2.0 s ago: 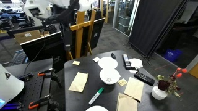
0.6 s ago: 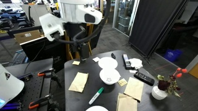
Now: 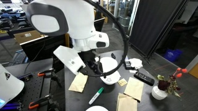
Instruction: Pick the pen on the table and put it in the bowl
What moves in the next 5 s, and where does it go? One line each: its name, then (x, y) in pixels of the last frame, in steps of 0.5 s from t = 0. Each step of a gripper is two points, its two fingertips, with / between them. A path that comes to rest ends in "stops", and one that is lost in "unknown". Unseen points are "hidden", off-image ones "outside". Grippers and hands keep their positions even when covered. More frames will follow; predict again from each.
white marker pen with green cap: (96, 96) (96, 96) (96, 96) (96, 96) (96, 96) (96, 96) (96, 96) (96, 96) (97, 96) (98, 91) (99, 81)
gripper: (97, 76)/(86, 68) (96, 85)/(86, 76) (96, 86)/(86, 76) (96, 90)/(86, 80) (99, 94)/(89, 84) (102, 97)/(92, 88) (103, 99)/(94, 90) (103, 100)/(96, 94) (101, 97)/(99, 95) (101, 93)/(99, 90) (103, 82)/(100, 80)

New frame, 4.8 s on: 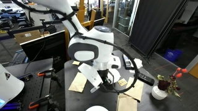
white marker pen with green cap: (99, 85) (100, 74) (101, 69) (101, 68) (101, 68) (104, 66) (107, 64) hidden hidden hidden (110, 73)
gripper: (102, 86)/(100, 84) (102, 76)/(100, 73) (105, 69)/(102, 67) (105, 69)/(102, 67) (104, 69)/(101, 67) (106, 66)/(103, 64) (110, 63)/(107, 61) (112, 61)/(109, 60) (111, 62)/(108, 62) (110, 65)/(107, 65) (109, 68)/(106, 68)

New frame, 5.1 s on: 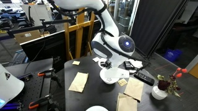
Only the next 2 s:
gripper: (109, 68)/(106, 68) (113, 67)/(104, 67) (115, 60)/(104, 61) (110, 52)/(97, 53) (108, 46)/(94, 47)

